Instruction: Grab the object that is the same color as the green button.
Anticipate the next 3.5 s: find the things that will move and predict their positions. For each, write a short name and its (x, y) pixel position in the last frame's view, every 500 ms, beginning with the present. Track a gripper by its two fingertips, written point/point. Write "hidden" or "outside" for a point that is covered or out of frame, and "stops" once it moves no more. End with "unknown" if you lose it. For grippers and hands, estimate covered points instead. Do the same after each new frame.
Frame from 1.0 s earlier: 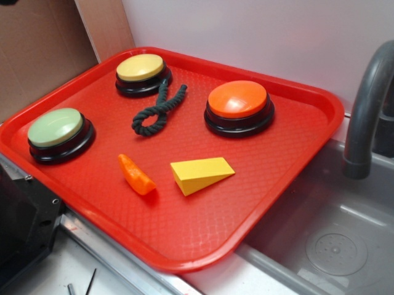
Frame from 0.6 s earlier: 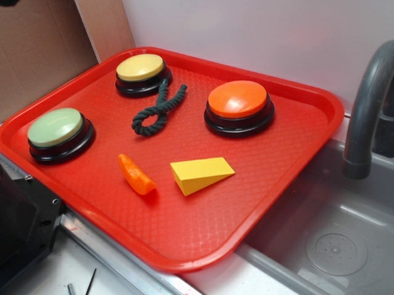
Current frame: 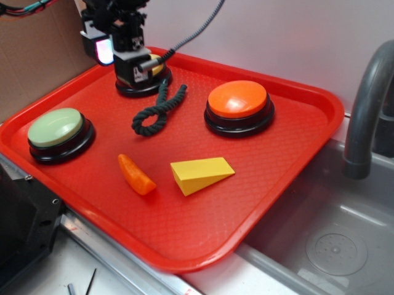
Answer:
dark green rope: (159, 111) (159, 111) (159, 111) (159, 111) (159, 111) (157, 106) (127, 74) (97, 42)
robot's right gripper: (109, 65)/(138, 81) (117, 102)/(136, 120) (135, 113)/(154, 130) (146, 120)/(166, 137) (153, 124)/(168, 140) (156, 128)/(164, 136) (126, 57)/(138, 63) outside/(114, 3)

